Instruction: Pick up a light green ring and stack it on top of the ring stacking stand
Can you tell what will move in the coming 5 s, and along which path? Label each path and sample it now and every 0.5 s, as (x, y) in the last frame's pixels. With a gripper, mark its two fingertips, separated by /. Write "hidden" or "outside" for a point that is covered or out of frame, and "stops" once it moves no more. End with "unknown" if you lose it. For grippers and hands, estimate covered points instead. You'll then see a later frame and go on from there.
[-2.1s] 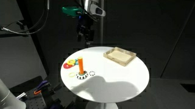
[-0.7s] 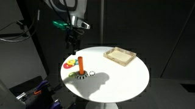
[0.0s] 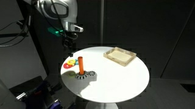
gripper: (71, 57)/(65, 53) (70, 58)/(65, 54) (69, 63)/(63, 59) (71, 66)/(65, 62) (70, 67)/(64, 63) (72, 70)/(66, 66) (73, 73)/(67, 69) (73, 75)/(67, 71) stops

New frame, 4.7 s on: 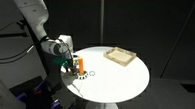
gripper: (74, 76)/(68, 72) (74, 76)/(68, 72) (75, 75)/(69, 72) (74, 75)/(68, 71) (73, 74)/(66, 71) (72, 75)/(65, 72) (71, 76)/(65, 73) (71, 76)/(65, 73) (71, 76)/(64, 73) (71, 78)/(64, 74) (72, 79)/(66, 75)

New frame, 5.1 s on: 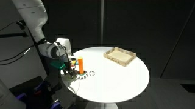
light green ring: (70, 77) (70, 77) (70, 78) (70, 77) (69, 76) (70, 68) (72, 61) (75, 55) (77, 56) (79, 57) (80, 59)
gripper: (72, 79)/(66, 75) (73, 79)/(67, 75) (73, 79)/(67, 75) (73, 79)/(68, 76) (73, 78)/(68, 75) (74, 70)/(69, 68) (76, 62)/(71, 60) (78, 57)/(73, 55) (81, 57)/(76, 56) (81, 59)/(76, 58) (83, 60)/(77, 59)

